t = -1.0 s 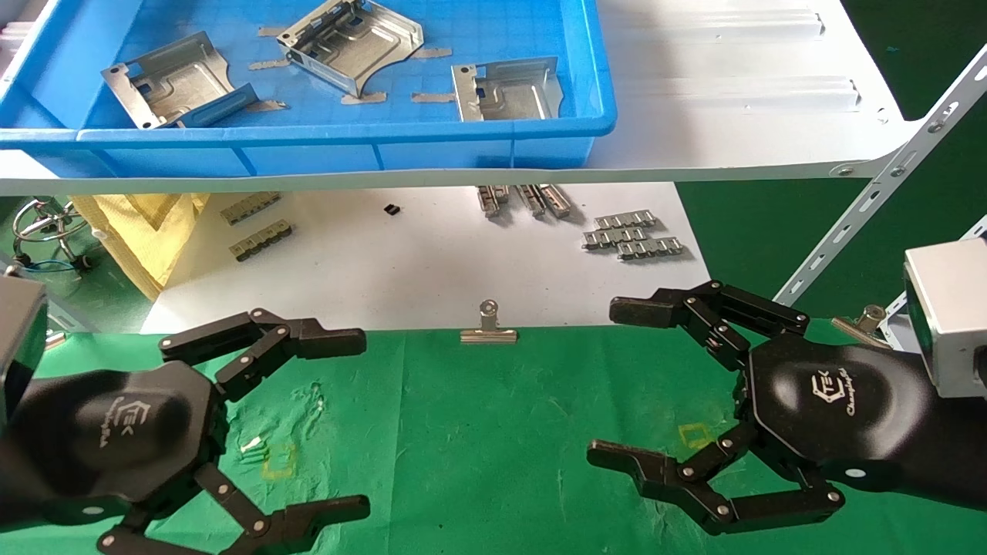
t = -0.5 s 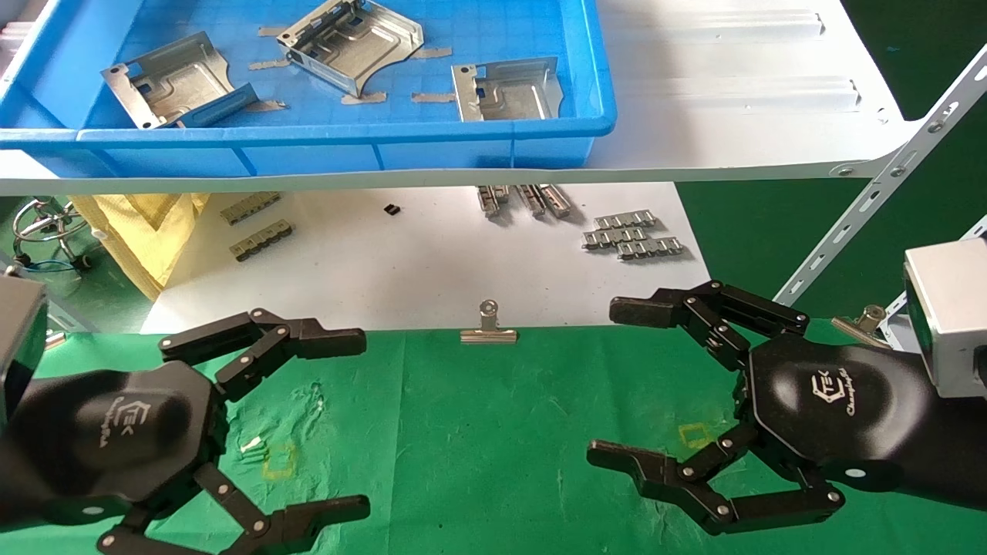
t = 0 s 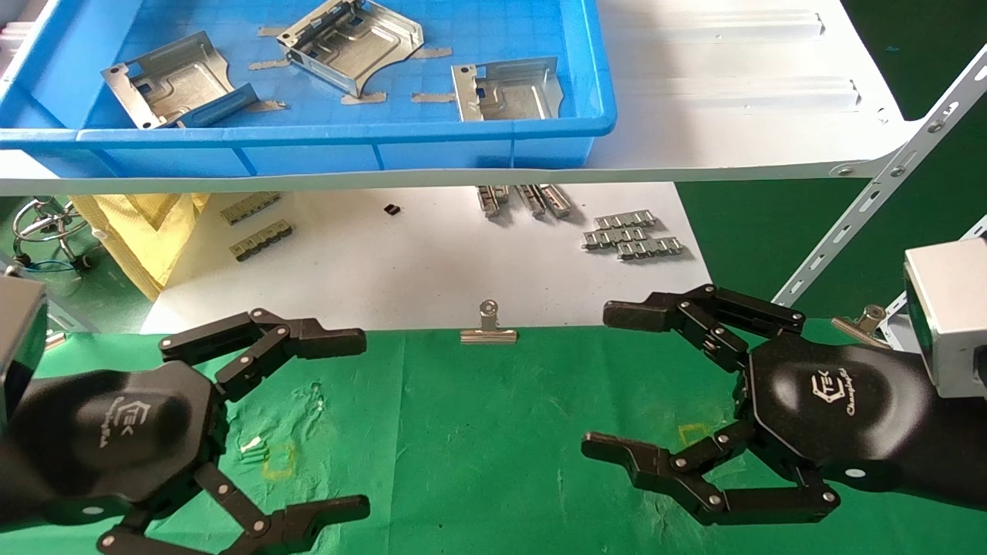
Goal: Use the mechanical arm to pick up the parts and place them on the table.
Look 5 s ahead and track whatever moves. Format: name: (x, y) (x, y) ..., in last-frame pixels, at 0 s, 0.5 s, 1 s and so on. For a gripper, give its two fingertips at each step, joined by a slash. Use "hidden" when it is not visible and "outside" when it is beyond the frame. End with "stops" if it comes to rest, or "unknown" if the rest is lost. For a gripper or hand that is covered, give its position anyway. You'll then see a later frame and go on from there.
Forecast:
silver metal bracket: (350, 43) (350, 43) (350, 43) (350, 43) (350, 43) (350, 43) (351, 43) (350, 41) (350, 27) (374, 26) (381, 177)
left gripper: (364, 341)/(369, 506) (364, 341)/(369, 506) (364, 340)/(369, 505) (367, 264)/(366, 394) (374, 75)/(360, 119) (364, 3)/(346, 16) (347, 13)/(339, 30) (337, 16)/(334, 34) (330, 12)/(327, 28) outside (386, 94)/(408, 122)
right gripper: (605, 313)/(583, 444) (587, 333)/(571, 414) (576, 355)/(569, 384) (574, 365)/(572, 373) (574, 365)/(572, 373) (574, 365)/(572, 373) (576, 355)/(570, 383) (585, 335)/(570, 408) (601, 316)/(580, 439) (611, 310)/(588, 452) (611, 310)/(588, 452)

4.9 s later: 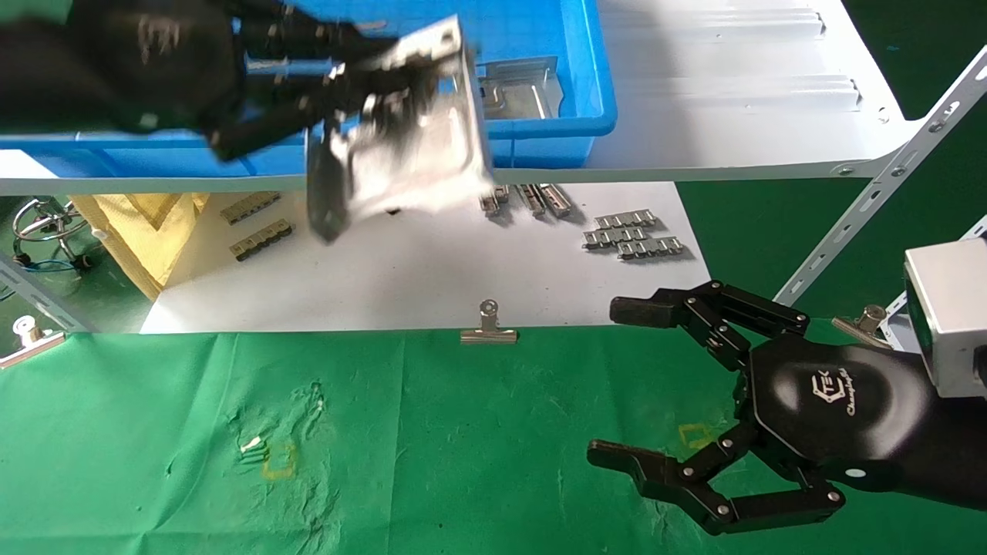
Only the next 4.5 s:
silver metal bracket: (401, 129) (302, 368) (269, 440) (266, 459) stops
left gripper: (401, 43)/(427, 71) (325, 299)/(332, 325) (292, 381)/(298, 405) (287, 394)/(292, 420) (287, 350)/(296, 392) (287, 312)/(303, 372) (283, 303)/(306, 380) (302, 291)/(325, 377) (321, 287)/(342, 387) (343, 303)/(357, 427)

